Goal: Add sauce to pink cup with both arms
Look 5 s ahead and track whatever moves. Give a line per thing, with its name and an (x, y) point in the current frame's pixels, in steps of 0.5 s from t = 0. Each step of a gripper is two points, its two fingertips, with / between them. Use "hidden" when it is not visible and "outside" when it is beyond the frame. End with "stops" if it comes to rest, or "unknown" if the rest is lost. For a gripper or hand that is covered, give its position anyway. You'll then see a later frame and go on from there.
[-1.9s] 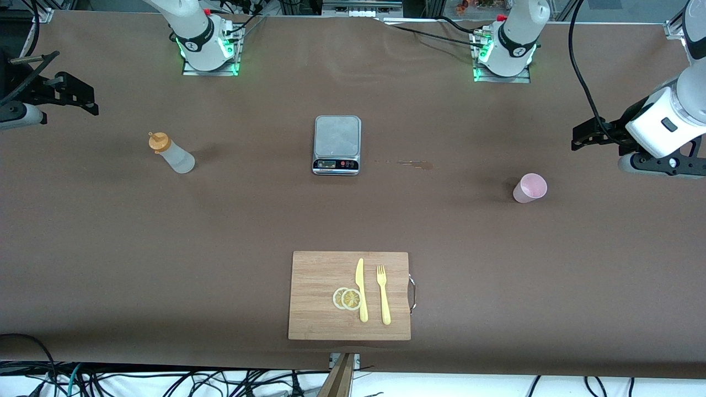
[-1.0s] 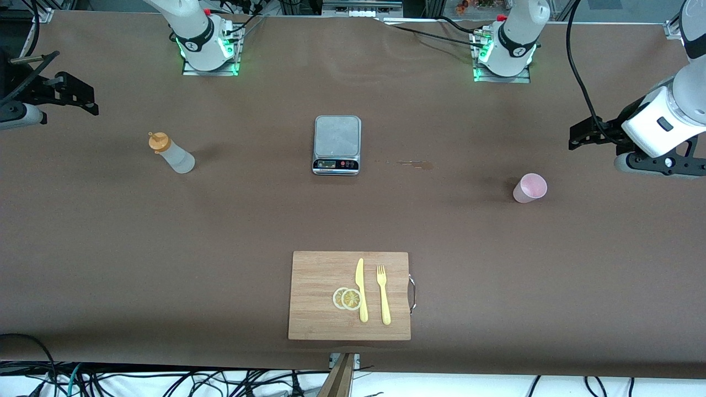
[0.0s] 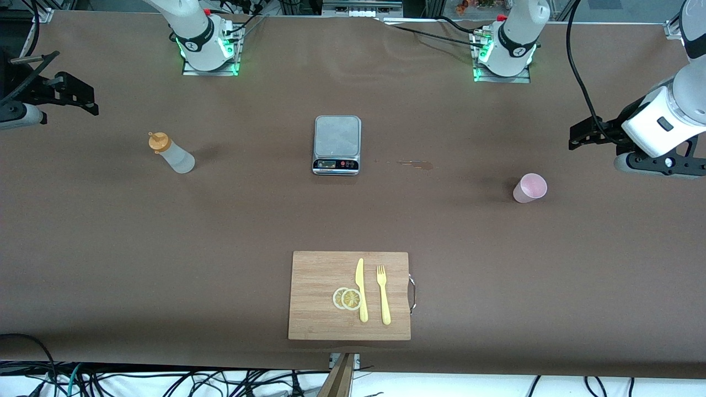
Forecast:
pink cup: (529, 189) (529, 189) (529, 189) (529, 189) (529, 189) (529, 189) (529, 189) (529, 189) (529, 191) (529, 195) (478, 197)
robot's left gripper: (572, 145)/(615, 150) (572, 145)/(615, 150) (574, 146)/(617, 150) (566, 161)/(606, 165) (555, 195)/(590, 199) (544, 199)/(575, 205) (538, 191)/(567, 196) (535, 188)/(563, 192) (534, 192)/(546, 194) (541, 198)/(542, 198) (492, 200)/(493, 201)
robot's right gripper: (47, 120)/(95, 112) (47, 120)/(95, 112) (47, 120)/(95, 112) (47, 120)/(95, 112) (50, 122)/(97, 114) (77, 139)/(119, 131) (97, 152)/(136, 141) (77, 154)/(105, 126) (73, 143)/(85, 109) (106, 146)/(108, 113) (143, 162)/(142, 134)

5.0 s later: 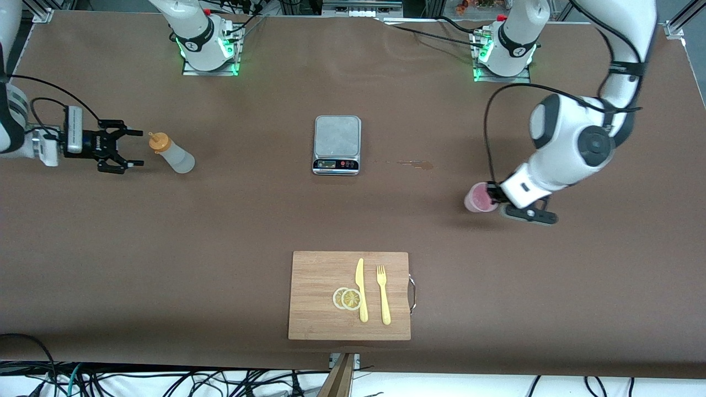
pink cup: (480, 197) (394, 164) hidden hidden hidden (339, 135) stops
sauce bottle with orange cap: (173, 154) (173, 154) (173, 154) (173, 154) (175, 156) (178, 160) (186, 169) (212, 163) (246, 152) (272, 141) (278, 129)
robot's left gripper: (494, 201)/(495, 201) (402, 164)/(403, 164) (349, 140)/(350, 140) (343, 135)/(344, 136) (340, 138)/(350, 141) (359, 133)/(394, 137) (461, 151)/(499, 156) (553, 151)/(594, 156) (581, 138)/(623, 143) (577, 135)/(619, 141) (572, 134)/(614, 141)
robot's right gripper: (143, 162)/(142, 134) (165, 165)/(163, 138) (174, 165)/(172, 138) (180, 168)/(179, 141) (189, 161)/(187, 146) (195, 160)/(194, 153) (203, 173)/(202, 166) (226, 170)/(225, 162) (255, 157)/(256, 149) (278, 146)/(279, 139) (285, 139)/(287, 132)

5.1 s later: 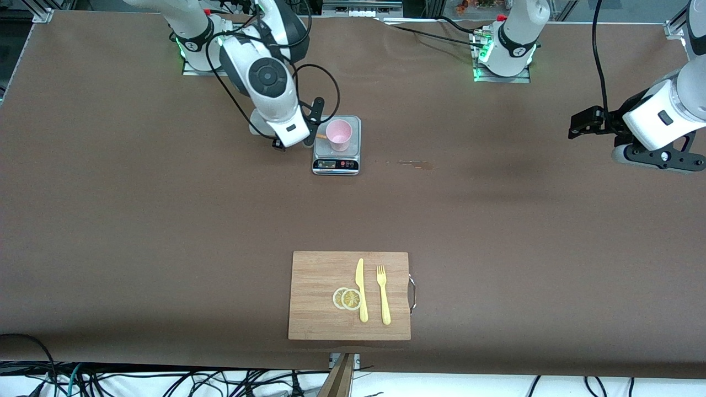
sauce bottle with orange cap: (279, 128) (284, 119) (286, 113) (290, 110) (293, 109) (292, 110) (279, 109) (245, 126) (224, 150) (211, 176) (209, 196)
robot's right gripper: (286, 137)/(288, 130) (287, 131)/(289, 124) (287, 125)/(289, 118) (286, 121)/(287, 115) (289, 121)/(290, 115) (288, 123)/(289, 116) (278, 122)/(280, 115) (253, 132)/(254, 124) (228, 155)/(227, 146) (223, 182)/(223, 174) (222, 200)/(221, 193)

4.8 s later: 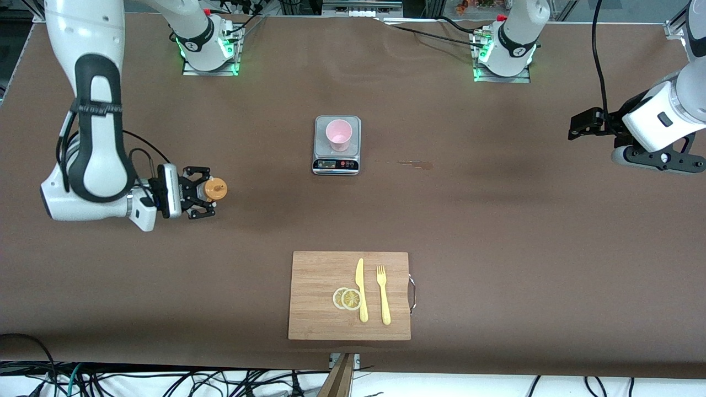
sauce bottle with orange cap: (211, 191) (205, 206) (217, 209) (234, 210) (244, 208) stops
robot's right gripper: (225, 194)/(224, 187) (220, 208)/(219, 201) (234, 209)/(232, 202) (255, 212)/(254, 203) (262, 212)/(260, 199) (248, 217)/(243, 187) (214, 205)/(206, 175) (161, 199)/(157, 165) (118, 188)/(126, 154) (93, 168)/(115, 137) (86, 151)/(119, 126)

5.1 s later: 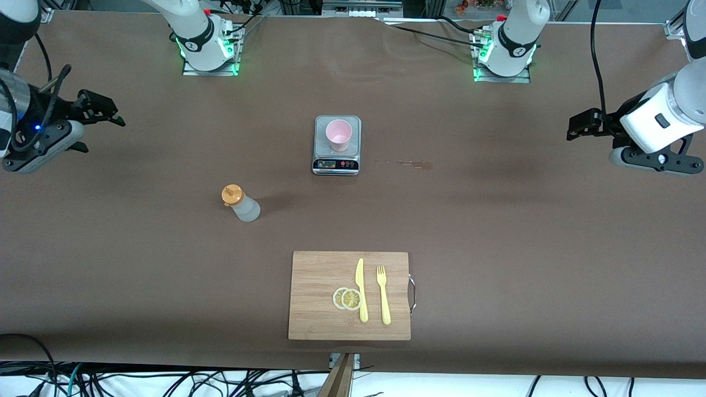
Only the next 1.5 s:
robot's right gripper: (87, 148)/(121, 124) (81, 124)/(122, 105) (72, 131)/(114, 114) (76, 126)/(120, 119)

